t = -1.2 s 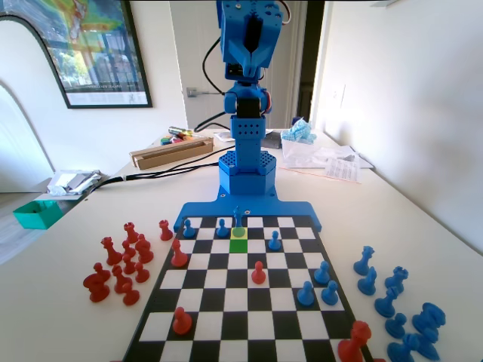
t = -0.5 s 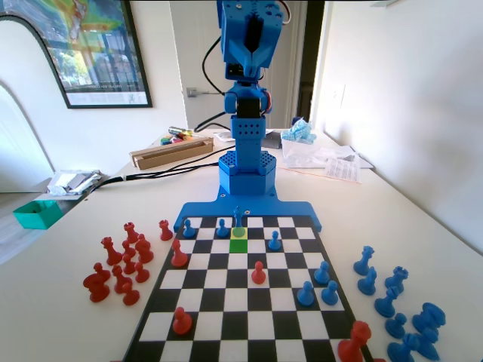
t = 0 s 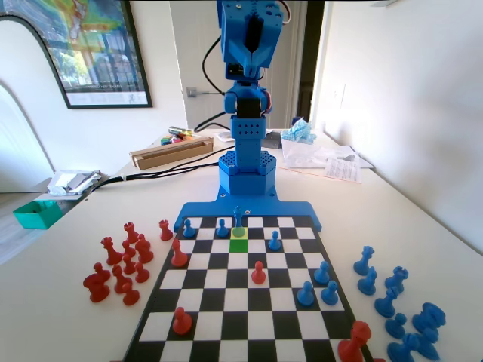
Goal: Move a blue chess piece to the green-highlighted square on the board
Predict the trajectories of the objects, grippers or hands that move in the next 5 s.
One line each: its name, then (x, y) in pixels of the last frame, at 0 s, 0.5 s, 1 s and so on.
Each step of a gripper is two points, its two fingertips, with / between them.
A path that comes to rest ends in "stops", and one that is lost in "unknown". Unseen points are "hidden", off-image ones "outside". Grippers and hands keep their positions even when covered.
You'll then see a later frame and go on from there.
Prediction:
blue chess king: (239, 223) (239, 223) (239, 223) (239, 223) (239, 223) (239, 223) (239, 223) (239, 223) (239, 223) (240, 221) (239, 211)
gripper: (245, 94)/(245, 94) (248, 106)/(248, 106) (233, 145)/(233, 145) (222, 174)/(234, 168) (227, 202)/(238, 196) (233, 222)/(243, 216) (236, 227)/(246, 221) (237, 233)/(246, 228) (236, 235)/(242, 232) (239, 232)/(241, 230) (238, 224)/(240, 222)

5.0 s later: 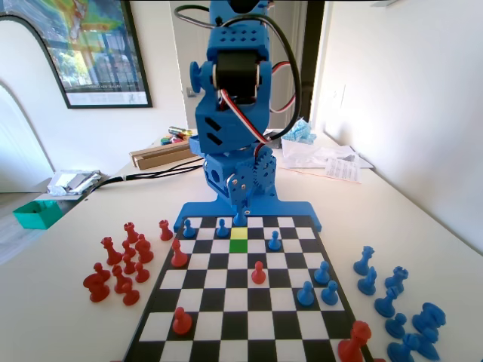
blue chess king: (239, 211) (241, 224) (240, 228) (239, 233) stops
gripper: (238, 224)/(240, 222) (239, 238)/(242, 236) (236, 248)/(240, 246) (236, 247)/(239, 246) (236, 250)/(246, 245) (237, 225)/(249, 221) (241, 138)/(254, 137) (244, 75)/(256, 76) (244, 102)/(255, 103) (245, 98)/(245, 98) (243, 98)/(243, 98)

